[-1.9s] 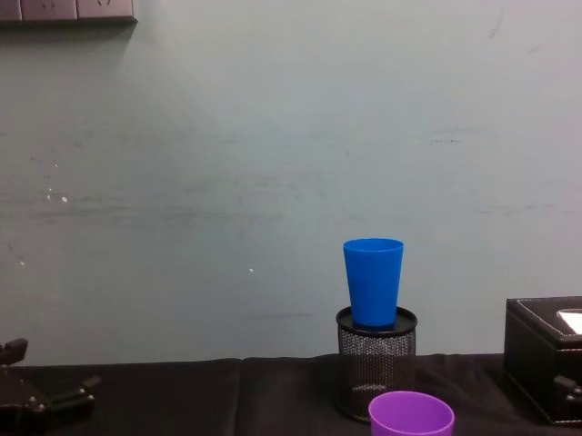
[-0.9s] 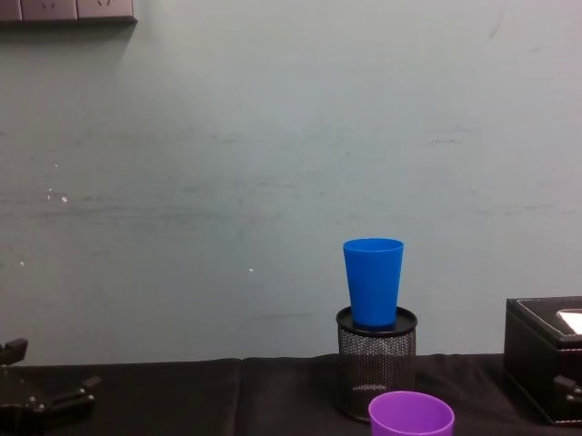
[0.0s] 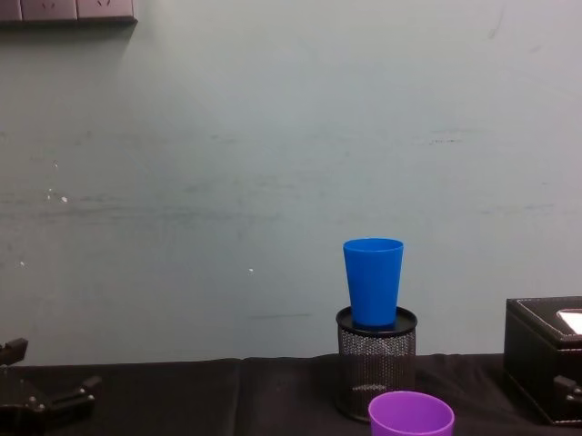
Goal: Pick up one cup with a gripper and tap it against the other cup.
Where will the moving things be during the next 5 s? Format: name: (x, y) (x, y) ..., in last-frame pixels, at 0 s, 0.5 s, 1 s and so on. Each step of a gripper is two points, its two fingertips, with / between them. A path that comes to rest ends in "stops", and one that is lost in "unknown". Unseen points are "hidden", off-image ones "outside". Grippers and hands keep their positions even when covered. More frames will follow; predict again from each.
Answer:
purple plastic cup: (409, 434) (409, 434) (409, 434) (401, 434) (404, 413) (409, 384) (417, 355) (421, 342) stops
right gripper: (557, 383)/(580, 368) outside (432, 434)/(498, 418) (382, 434)/(447, 405) (371, 409)/(435, 379) (372, 375)/(436, 351) (376, 342)/(441, 322) (379, 330)/(445, 312) stops

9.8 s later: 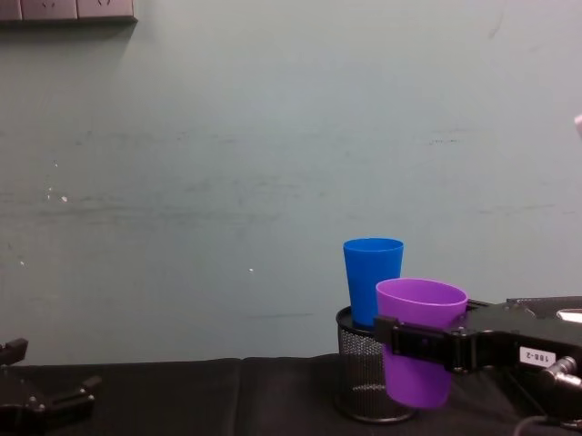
purple plastic cup: (420, 342) (420, 342) (420, 342) (420, 342) (420, 342) (420, 342) (416, 341) (411, 329) (407, 311) (405, 304) (401, 301)
right gripper: (377, 329)/(444, 312) (377, 329)/(444, 312) (377, 329)/(444, 312) (377, 329)/(444, 312) (377, 329)/(444, 312) (377, 329)/(444, 312) (375, 328)/(437, 312) (372, 318)/(423, 303) (370, 299)/(413, 288) (369, 291)/(409, 281) (365, 287)/(403, 279)

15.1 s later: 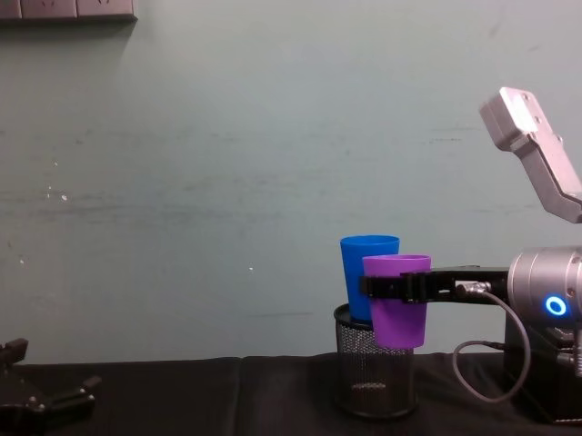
purple plastic cup: (398, 300) (398, 300) (398, 300) (398, 300) (398, 300) (401, 351) (404, 403) (406, 434) stops
right gripper: (363, 286)/(400, 278) (363, 286)/(400, 278) (363, 286)/(400, 278) (363, 286)/(400, 278) (363, 286)/(400, 278) (365, 342)/(410, 326) (367, 397)/(421, 374) (366, 434)/(426, 410) (361, 411)/(430, 384) (471, 302)/(551, 290) (506, 331)/(568, 317)

